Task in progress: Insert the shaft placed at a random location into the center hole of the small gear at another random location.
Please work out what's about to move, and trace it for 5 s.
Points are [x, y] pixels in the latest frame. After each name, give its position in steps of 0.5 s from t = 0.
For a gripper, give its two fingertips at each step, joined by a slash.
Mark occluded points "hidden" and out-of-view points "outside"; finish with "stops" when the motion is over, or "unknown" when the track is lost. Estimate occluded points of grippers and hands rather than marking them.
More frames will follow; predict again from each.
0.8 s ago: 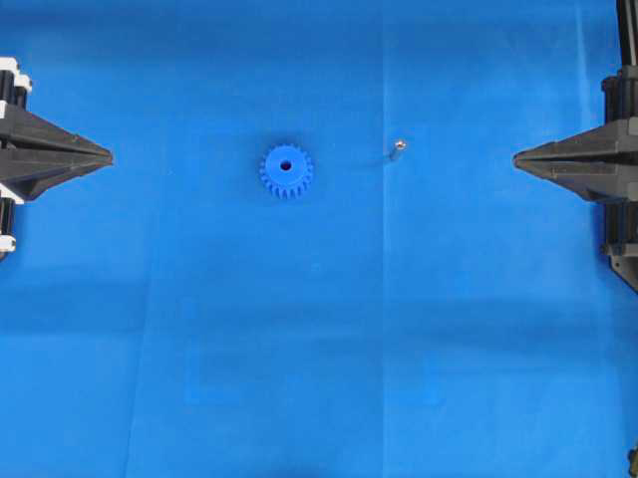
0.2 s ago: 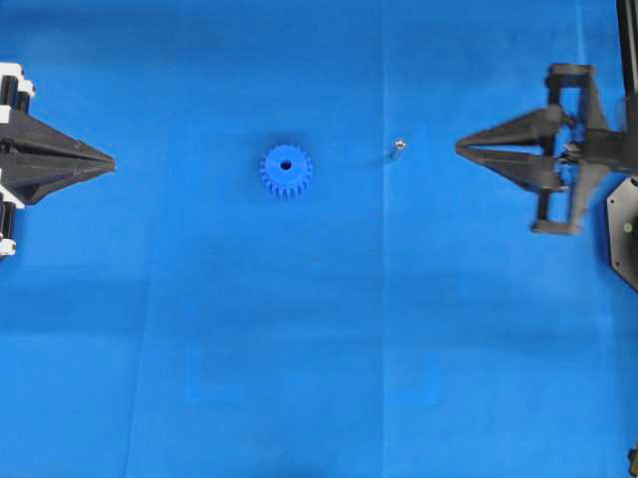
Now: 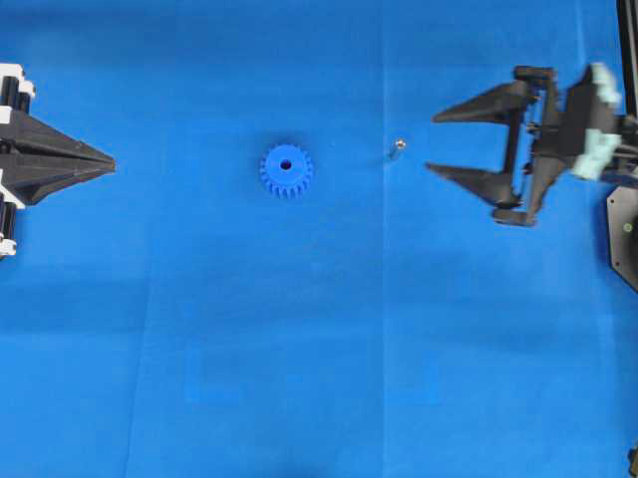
small metal shaft: [397, 149] [397, 149] [397, 149] [397, 149] [375, 146] [353, 143] [288, 148] [280, 151] stops
robot's right gripper: [424, 168]/[434, 112] [390, 166]/[405, 121] [391, 162]/[402, 133] [397, 146]/[399, 141] [396, 133]/[398, 127] [349, 142]/[351, 136] [276, 145]/[278, 139] [272, 150]/[274, 144] [276, 162]/[278, 157] [275, 153]/[277, 147] [277, 150]/[279, 144]

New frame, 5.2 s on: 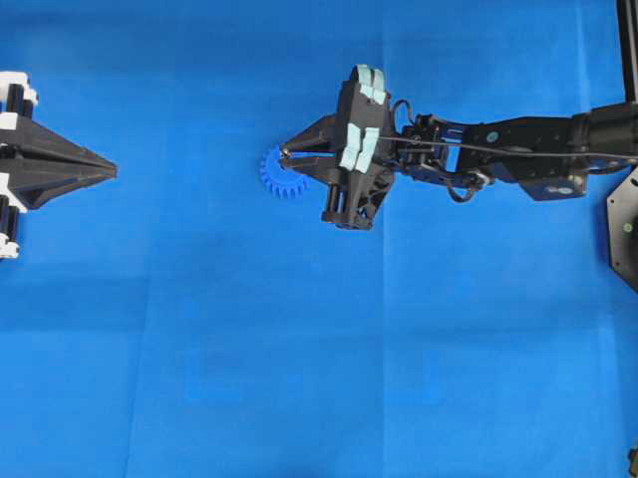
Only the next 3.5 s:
robot's right gripper: [278, 155]/[279, 149] [280, 160]/[282, 155] [280, 164]/[282, 158] [278, 163]/[280, 158] [270, 183]/[289, 131] [271, 160]/[289, 106] [298, 161]/[314, 107] [357, 164]/[372, 108]

